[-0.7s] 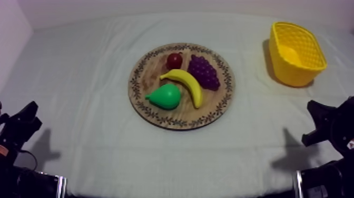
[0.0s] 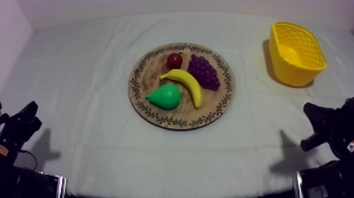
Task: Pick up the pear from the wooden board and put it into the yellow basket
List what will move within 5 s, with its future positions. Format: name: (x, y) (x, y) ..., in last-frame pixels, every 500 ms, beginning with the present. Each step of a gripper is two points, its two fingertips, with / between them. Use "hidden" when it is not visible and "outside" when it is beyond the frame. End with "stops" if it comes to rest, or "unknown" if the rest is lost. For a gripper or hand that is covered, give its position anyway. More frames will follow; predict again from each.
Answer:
green toy pear: (165, 97) (165, 97) (165, 97) (165, 97) (165, 97) (165, 97) (165, 97) (165, 97) (166, 97) (165, 79) (162, 34)
robot's right gripper: (305, 101)/(306, 101) (296, 106)/(296, 106) (281, 70)/(281, 70) (227, 29)/(227, 29) (175, 34)/(177, 27) (169, 63)/(178, 29) (163, 104)/(172, 70) (159, 108)/(170, 78) (160, 106)/(168, 83) (160, 99)/(169, 76) (164, 52)/(178, 24)

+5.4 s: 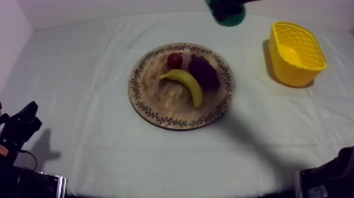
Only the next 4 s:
green toy pear: (227, 10) (296, 8) (311, 24) (305, 38) (299, 52) (295, 60) stops
robot's right gripper: (211, 21)/(233, 4) (278, 7)/(300, 4) (292, 22)/(312, 22) (280, 40)/(305, 38) (283, 20)/(306, 19) outside (335, 28)/(338, 28) (333, 82)/(333, 82) (324, 98)/(324, 98)

